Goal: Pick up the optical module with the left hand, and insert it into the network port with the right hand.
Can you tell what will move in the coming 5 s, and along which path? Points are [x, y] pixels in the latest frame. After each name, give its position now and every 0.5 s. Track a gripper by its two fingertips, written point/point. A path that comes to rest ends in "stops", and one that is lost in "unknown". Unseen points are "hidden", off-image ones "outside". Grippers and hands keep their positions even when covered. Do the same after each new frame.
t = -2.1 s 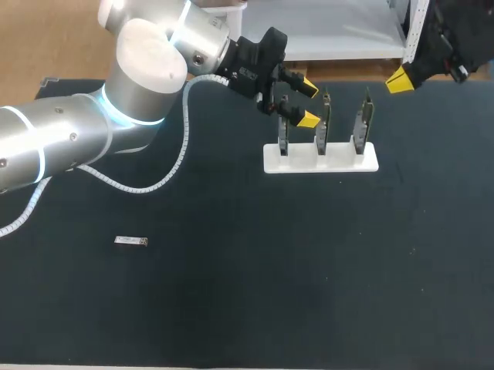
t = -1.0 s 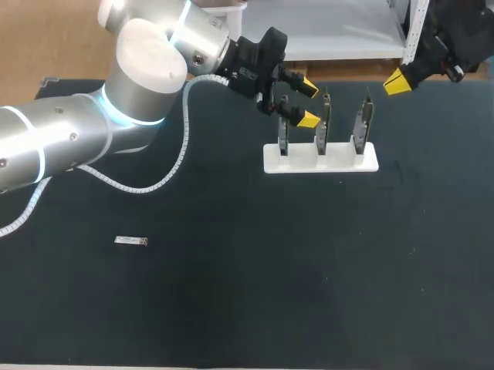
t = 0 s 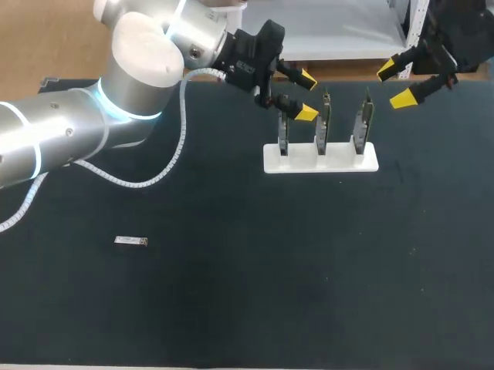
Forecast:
robot's left gripper: [313, 87]/[314, 115] [284, 69]/[281, 101] [195, 87]/[191, 123] [128, 148]/[127, 189] [120, 198]/[116, 242] [127, 211]/[120, 251] [127, 218]/[120, 257] [125, 228]/[120, 267] [124, 231]/[118, 271] [124, 234]/[117, 273] [123, 243]/[119, 262]

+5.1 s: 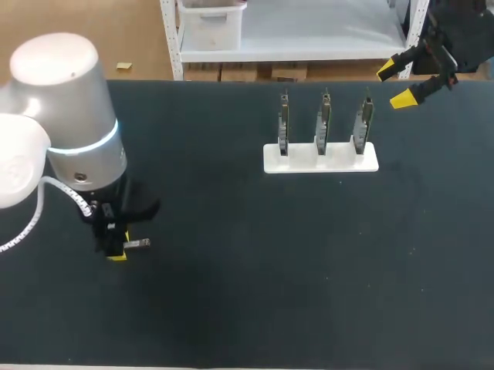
small silver optical module: [134, 244] [144, 216] [153, 148] [198, 64] [269, 34] [340, 36] [354, 43] [367, 49] [375, 61] [376, 66] [377, 66]
robot's left gripper: [123, 243]/[120, 260] [129, 236]/[129, 242] [138, 159]/[140, 163] [191, 69]/[193, 73] [277, 33]/[278, 37] [341, 47]/[341, 52] [367, 52]/[368, 57] [369, 61]/[370, 65] [375, 74]/[376, 79] stops

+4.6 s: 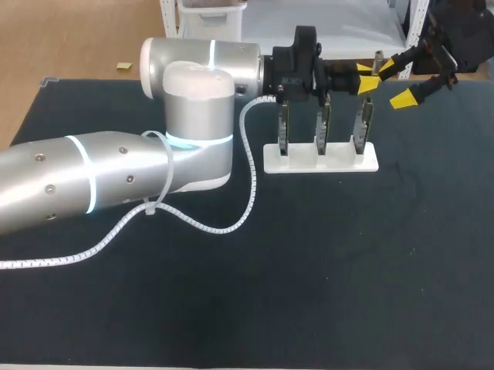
robot's right gripper: [391, 104]/[379, 79] [391, 104]/[379, 79] [391, 104]/[379, 79] [391, 104]/[379, 79] [391, 104]/[379, 79] [391, 104]/[379, 79] [391, 104]/[379, 79] [391, 104]/[379, 79] [391, 104]/[379, 79] [392, 102]/[380, 76] [393, 81]/[382, 55]

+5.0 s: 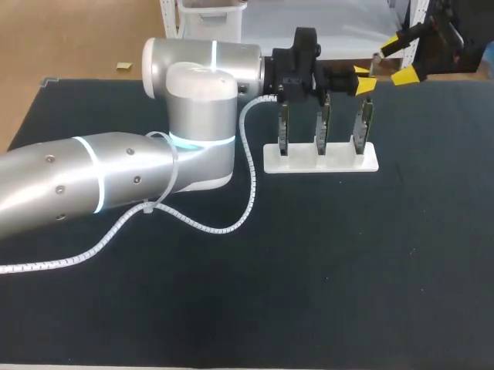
robot's left gripper: [372, 79]/[373, 83] [372, 80]/[373, 83] [372, 80]/[373, 83] [372, 80]/[373, 83] [371, 79]/[373, 83] [370, 75]/[375, 88] [363, 69]/[372, 96] [358, 78]/[367, 105] [354, 81]/[362, 109] [353, 89]/[360, 116] [355, 91]/[361, 118]
robot's right gripper: [393, 81]/[382, 55] [382, 80]/[372, 55] [376, 75]/[366, 50] [373, 70]/[366, 52] [370, 64]/[368, 60] stops

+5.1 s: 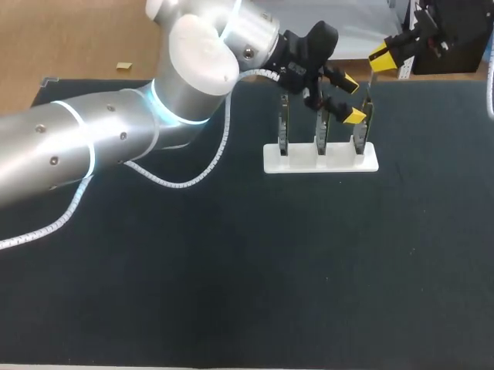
small silver optical module: [374, 70] [374, 70] [374, 70] [374, 71] [373, 72] [372, 77] [370, 82] stops
robot's right gripper: [372, 67]/[370, 63] [371, 67]/[370, 63] [371, 67]/[370, 63] [371, 66]/[370, 62] [370, 68]/[369, 63] [370, 74]/[368, 70] [370, 79]/[368, 75] [368, 83]/[367, 78] stops

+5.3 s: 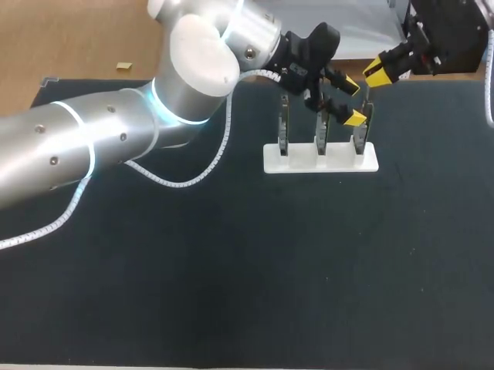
small silver optical module: [369, 86] [370, 86] [370, 88] [368, 92] [368, 94] [367, 100] [367, 103] [367, 103] [367, 103] [366, 106] [366, 107]
robot's right gripper: [368, 83]/[366, 78] [371, 81]/[369, 77] [369, 83]/[368, 79] [368, 87]/[367, 82] [367, 90]/[366, 85] [370, 92]/[365, 73] [385, 91]/[374, 66] [376, 83]/[374, 79] [372, 84]/[372, 84] [368, 89]/[368, 88] [368, 91]/[368, 91]

